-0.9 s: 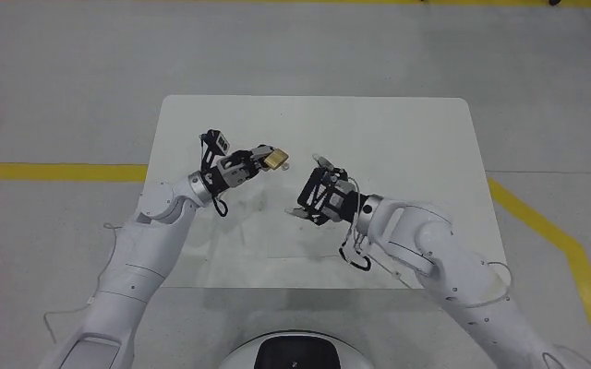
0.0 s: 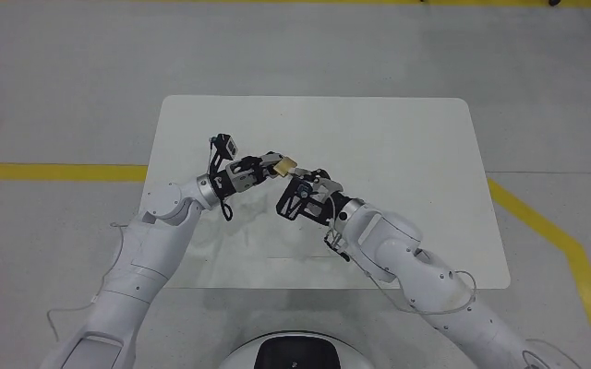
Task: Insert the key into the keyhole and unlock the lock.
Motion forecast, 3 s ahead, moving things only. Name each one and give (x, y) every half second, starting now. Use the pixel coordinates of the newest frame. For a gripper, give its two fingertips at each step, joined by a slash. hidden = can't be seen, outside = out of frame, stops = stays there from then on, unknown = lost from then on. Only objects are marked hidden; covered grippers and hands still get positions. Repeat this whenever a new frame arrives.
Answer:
brass padlock: (282, 164) (283, 164) (287, 166) (294, 187) (301, 218) stops
small silver key: (292, 173) (294, 171) (301, 170) (307, 190) (310, 225) (299, 230) (293, 229)
robot's left gripper: (281, 157)/(281, 156) (283, 158)/(283, 158) (282, 157)/(282, 157) (283, 158)/(283, 158) (301, 201)/(301, 201) (288, 196)/(302, 189) (227, 146)/(252, 162)
robot's right gripper: (290, 173)/(291, 171) (289, 171)/(290, 171) (302, 167)/(302, 167) (308, 173)/(318, 158) (334, 170)/(365, 136) (349, 167)/(384, 135) (395, 135)/(445, 116)

